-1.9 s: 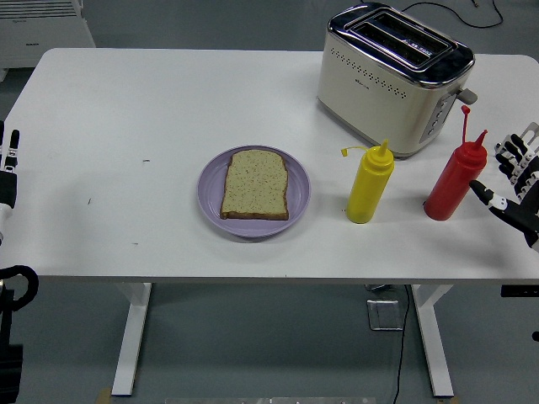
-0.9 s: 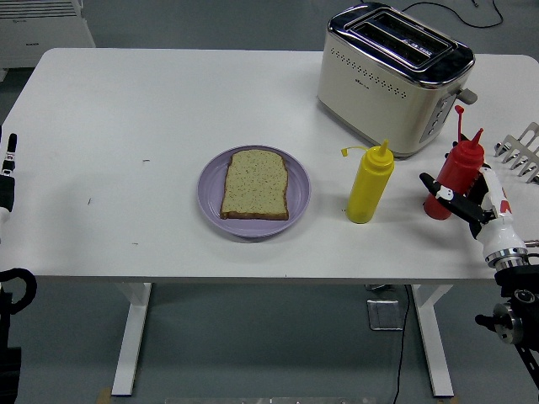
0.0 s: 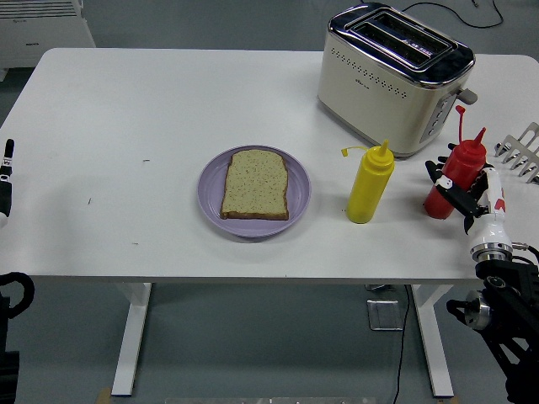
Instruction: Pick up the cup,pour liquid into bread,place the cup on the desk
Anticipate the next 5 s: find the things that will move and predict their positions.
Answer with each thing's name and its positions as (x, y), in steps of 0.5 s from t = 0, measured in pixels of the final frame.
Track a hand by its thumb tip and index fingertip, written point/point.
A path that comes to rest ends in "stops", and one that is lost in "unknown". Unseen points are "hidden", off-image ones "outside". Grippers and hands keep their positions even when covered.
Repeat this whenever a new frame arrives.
red squeeze bottle: (455, 177) (476, 179) (488, 170) (509, 130) (496, 48) (403, 19) (389, 33) (372, 50) (364, 52) (352, 68) (380, 23)
right robot hand: (427, 162)/(449, 146) (444, 157)/(459, 162) (458, 145)/(467, 155) (478, 104)/(486, 116) (444, 38)/(465, 41) (378, 41)/(376, 19) (377, 54)/(365, 20) (367, 71)/(352, 28) (357, 74)/(344, 30) (350, 90)/(339, 46) (371, 49)/(362, 10)

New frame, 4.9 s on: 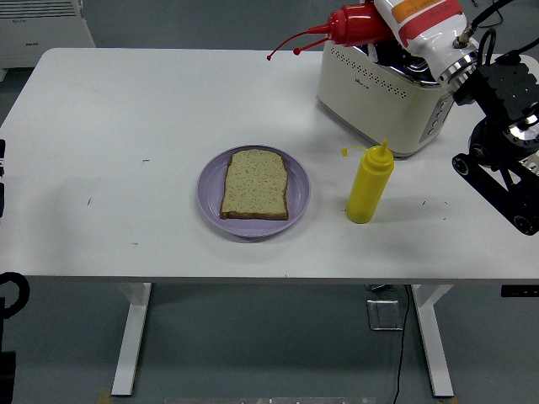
red squeeze bottle: (373, 24) (407, 19) (476, 42) (516, 78) (524, 115) (511, 137) (494, 150) (487, 160) (475, 171) stops
left robot hand: (2, 141)/(0, 131) (3, 142)/(0, 133) (8, 143)/(0, 134) (11, 144)/(0, 136) stops
right robot hand: (369, 50)/(358, 8) (382, 41)/(379, 19) (441, 34)/(446, 30) (495, 44)/(502, 50) (510, 78)/(518, 85) (491, 107)/(498, 114) (469, 125)/(475, 133) (462, 136)/(468, 143) (452, 144)/(460, 148) (452, 145)/(461, 144) (448, 147)/(477, 126)

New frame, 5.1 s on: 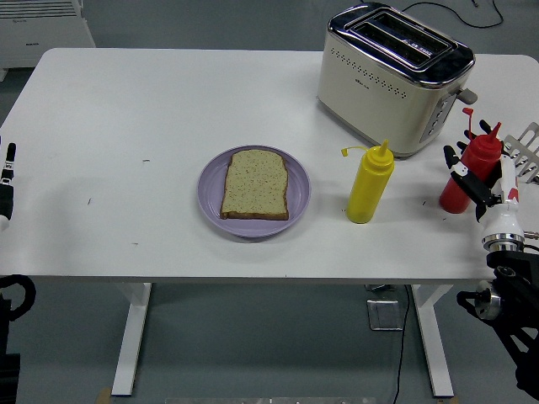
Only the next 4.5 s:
right robot hand: (447, 147)/(481, 122) (456, 146)/(498, 119) outside outside outside outside outside outside outside outside

